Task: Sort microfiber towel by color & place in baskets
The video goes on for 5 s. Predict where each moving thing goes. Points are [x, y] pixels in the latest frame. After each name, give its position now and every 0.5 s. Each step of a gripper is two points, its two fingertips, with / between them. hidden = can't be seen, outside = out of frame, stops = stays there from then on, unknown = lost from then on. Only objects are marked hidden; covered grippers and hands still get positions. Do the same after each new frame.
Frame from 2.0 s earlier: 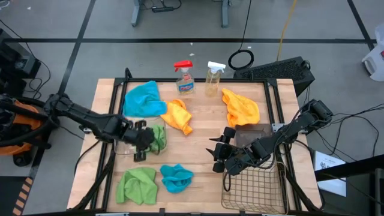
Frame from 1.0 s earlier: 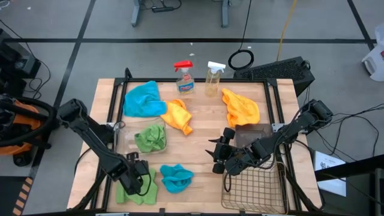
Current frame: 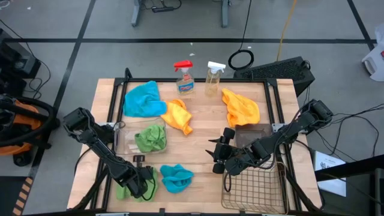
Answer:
green microfiber towel: [137, 185] [144, 181] [153, 166] [156, 145] [151, 129] [149, 128] [149, 131] [149, 134] [148, 136] stops
robot's left gripper: [145, 175]/[145, 176] [149, 175]/[149, 175] [157, 163]/[157, 164] [157, 139]/[158, 140] [145, 116]/[145, 117] [145, 118]/[145, 119] [146, 123]/[146, 124] [146, 126]/[146, 127] [144, 128]/[145, 129] [145, 132]/[146, 133] [145, 134]/[145, 135]

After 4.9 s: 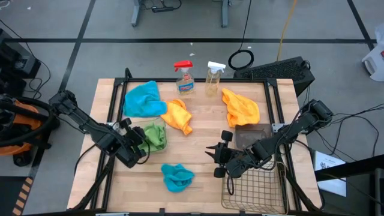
teal microfiber towel: [143, 101] [143, 101] [143, 101] [143, 101] [143, 101] [143, 101] [143, 101] [143, 102] [142, 102] [149, 105] [162, 108]
robot's left gripper: [145, 133]/[145, 134] [147, 138]/[148, 139] [147, 140]/[147, 141] [146, 139]/[147, 142] [136, 126]/[138, 133] [145, 99]/[148, 107] [140, 99]/[143, 107] [140, 101]/[143, 109] [138, 104]/[138, 105] [144, 100]/[144, 100] [158, 102]/[158, 102]
robot's right gripper: [205, 151]/[206, 148] [205, 151]/[206, 148] [206, 151]/[206, 148] [206, 154]/[206, 151] [206, 153]/[206, 151] [205, 156]/[205, 153] [214, 155]/[214, 152] [214, 153]/[214, 150] [214, 154]/[215, 151] [212, 151]/[213, 148] [198, 139]/[199, 136]

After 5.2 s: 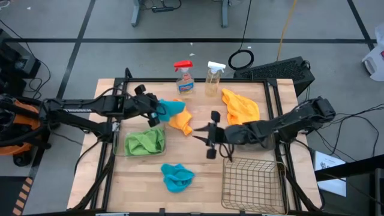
teal microfiber towel: [167, 110] [177, 121] [181, 130] [182, 133] [187, 135] [202, 135] [223, 133] [242, 134] [256, 138] [262, 141] [260, 140]
robot's left gripper: [161, 102]/[161, 102] [169, 110]/[169, 111] [180, 120]/[180, 120] [184, 120]/[184, 121] [182, 120]/[184, 127] [181, 121]/[184, 131] [184, 125]/[187, 136] [190, 128]/[192, 138] [192, 128]/[194, 138] stops
robot's right gripper: [192, 135]/[193, 129] [183, 124]/[187, 110] [180, 131]/[182, 116] [179, 127]/[179, 123] [182, 130]/[182, 130] [197, 131]/[197, 131] [221, 125]/[221, 125] [239, 129]/[239, 129] [251, 134]/[251, 134] [254, 137]/[254, 136] [254, 136]/[254, 135]

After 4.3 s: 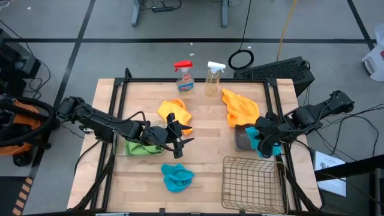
teal microfiber towel: [263, 142] [261, 141] [258, 140] [256, 139] [256, 140] [256, 140] [256, 140] [257, 140] [255, 139] stops
robot's right gripper: [255, 138]/[255, 137] [254, 134]/[254, 134] [252, 131]/[252, 130] [250, 133]/[250, 133] [248, 135]/[248, 135] [249, 138]/[249, 137] [247, 139]/[248, 139] [252, 139]/[256, 134] [257, 142]/[261, 137] [256, 145]/[256, 145] [253, 145]/[253, 145]

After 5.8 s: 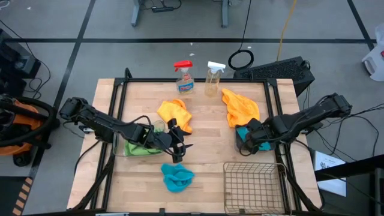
crumpled teal microfiber towel: [177, 178] [177, 178] [177, 178] [177, 178] [177, 178] [177, 178] [178, 178] [182, 176] [189, 169] [197, 162] [200, 157]
robot's left gripper: [191, 135]/[193, 145] [186, 151]/[186, 162] [184, 163]/[183, 173] [176, 173]/[174, 184] [176, 172]/[174, 184] [173, 173]/[170, 188] [174, 179]/[171, 191] [174, 184]/[174, 185] [184, 172]/[184, 172] [191, 161]/[191, 161] [192, 158]/[191, 159]
robot's right gripper: [254, 137]/[254, 137] [252, 137]/[255, 133] [243, 137]/[246, 133] [235, 136]/[238, 131] [231, 139]/[233, 134] [231, 139]/[233, 134] [231, 139]/[233, 134] [230, 140]/[232, 134] [221, 151]/[222, 145] [205, 167]/[206, 155] [200, 165]/[202, 147]

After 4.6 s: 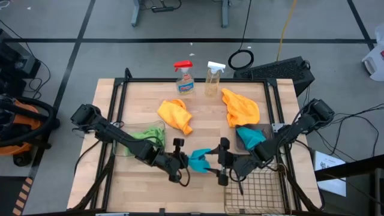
crumpled teal microfiber towel: [199, 160] [200, 156] [201, 153] [203, 151] [210, 145] [232, 136] [249, 134] [250, 136] stops
robot's left gripper: [191, 160]/[191, 160] [192, 157]/[192, 158] [197, 151]/[197, 152] [199, 145]/[199, 146] [193, 145]/[194, 156] [190, 146]/[192, 159] stops
robot's right gripper: [203, 168]/[205, 154] [199, 165]/[201, 147] [198, 161]/[200, 145] [200, 149]/[200, 146] [207, 146]/[207, 146] [236, 134]/[236, 133] [253, 132]/[253, 132] [253, 136]/[253, 135] [252, 140]/[252, 139] stops

